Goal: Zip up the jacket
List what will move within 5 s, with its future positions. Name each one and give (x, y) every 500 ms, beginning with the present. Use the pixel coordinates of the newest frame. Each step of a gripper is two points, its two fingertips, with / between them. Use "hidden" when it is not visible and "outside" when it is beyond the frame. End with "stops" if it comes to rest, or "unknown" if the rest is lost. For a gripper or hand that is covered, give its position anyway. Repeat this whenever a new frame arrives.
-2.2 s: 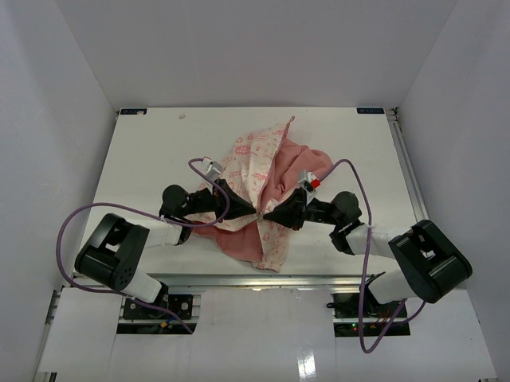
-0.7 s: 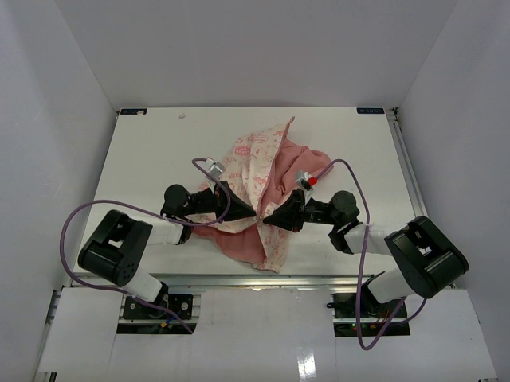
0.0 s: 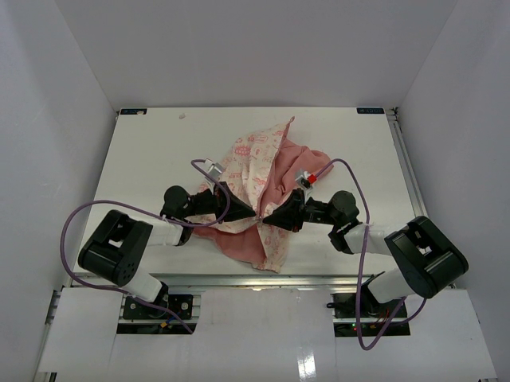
robot's left gripper: (256, 213)/(256, 213) (255, 211)/(255, 211) (255, 209)/(255, 209) (252, 201)/(252, 201) (252, 201)/(252, 201) (252, 204)/(252, 204) (254, 204)/(254, 204) (254, 205)/(254, 205) (255, 207)/(255, 207) stops
robot's right gripper: (263, 218)/(263, 218) (262, 216)/(262, 216) (262, 213)/(262, 213) stops

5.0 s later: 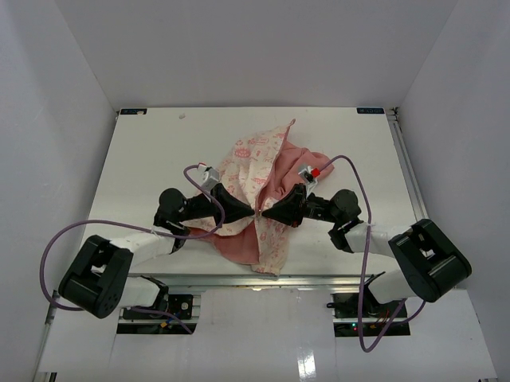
robot's left gripper: (254, 210)/(254, 210) (256, 210)/(256, 210) (257, 209)/(257, 211) (257, 210)/(258, 214) (258, 213)/(258, 213) (257, 211)/(257, 211) (259, 210)/(259, 210) (260, 206)/(260, 206) (263, 216)/(263, 216) (261, 227)/(261, 227) (259, 228)/(259, 228)
robot's right gripper: (262, 211)/(262, 211) (263, 211)/(263, 211) (263, 210)/(263, 210) (263, 211)/(263, 211) (263, 211)/(263, 211) (262, 206)/(262, 206) (263, 202)/(263, 202) (263, 199)/(263, 199) (263, 208)/(266, 202) (274, 195)/(281, 186) (270, 235)/(274, 219)

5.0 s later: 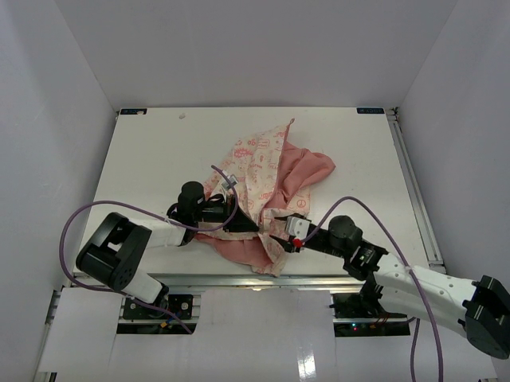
robot's right gripper: (269, 235)/(273, 219) (262, 234)/(265, 223) (261, 235)/(264, 226) (261, 238)/(263, 228) (259, 238)/(261, 229) (258, 235)/(260, 227) (258, 231)/(259, 229) (258, 229)/(259, 228) (255, 227)/(255, 227) (256, 214)/(256, 214) (255, 212)/(255, 212)

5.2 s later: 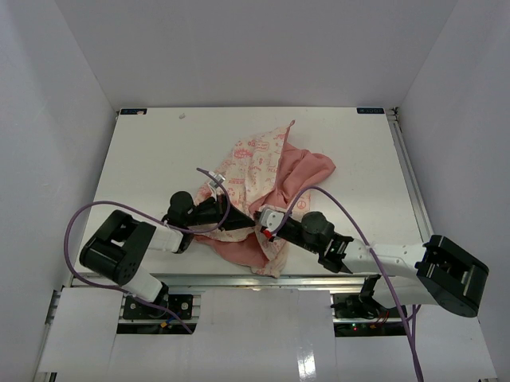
robot's left gripper: (255, 223)/(255, 223) (255, 224)/(255, 224) (256, 233)/(256, 233) (252, 230)/(254, 234) (250, 233)/(255, 236) (254, 229)/(259, 232) (255, 232)/(255, 232) (255, 230)/(255, 230) (254, 232)/(254, 232) (249, 225)/(257, 229) (253, 226)/(253, 226)
robot's right gripper: (255, 211)/(255, 211) (254, 211)/(254, 211) (258, 220)/(258, 220) (265, 219)/(265, 219) (262, 221)/(262, 221) (258, 224)/(258, 224) (254, 221)/(254, 221) (252, 215)/(252, 215) (254, 217)/(254, 217) (257, 217)/(257, 217) (253, 219)/(253, 219)

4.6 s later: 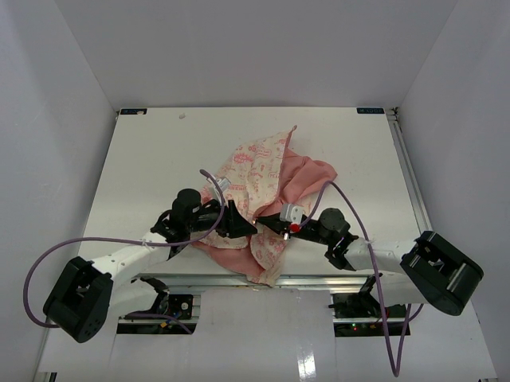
pink patterned jacket: (262, 205) (262, 205) (262, 205) (261, 205) (261, 206) (257, 206) (255, 206) (253, 205) (253, 204) (259, 195) (262, 192)
robot's left gripper: (250, 227)/(257, 230) (252, 226)/(252, 226) (248, 225)/(248, 225) (248, 238)/(248, 238) (249, 241)/(249, 241) (242, 242)/(242, 242) (228, 230)/(228, 230) (210, 221)/(210, 221) (208, 220)/(208, 220) (228, 220)/(229, 220) (232, 235)/(242, 237)
robot's right gripper: (255, 218)/(255, 218) (253, 218)/(253, 218) (252, 210)/(252, 210) (253, 216)/(253, 216) (252, 201)/(252, 201) (274, 166)/(274, 166) (289, 136)/(289, 136) (305, 125)/(305, 125) (314, 122)/(314, 122) (316, 89)/(316, 89) (324, 104)/(330, 102)

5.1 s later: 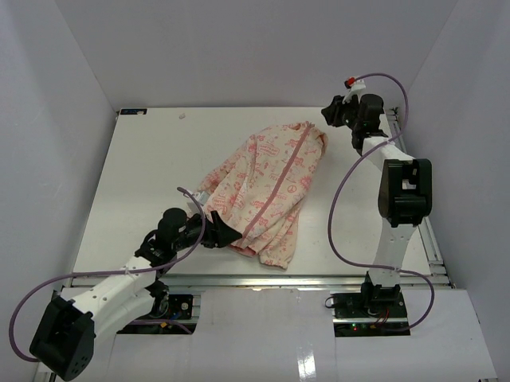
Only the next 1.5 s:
robot's left gripper: (230, 232)/(241, 234) (232, 204)/(246, 203) (213, 204)/(229, 200) (212, 188)/(233, 190)
robot's right gripper: (322, 110)/(328, 109) (289, 139)/(307, 137) (293, 178)/(317, 175) (298, 201)/(322, 197)

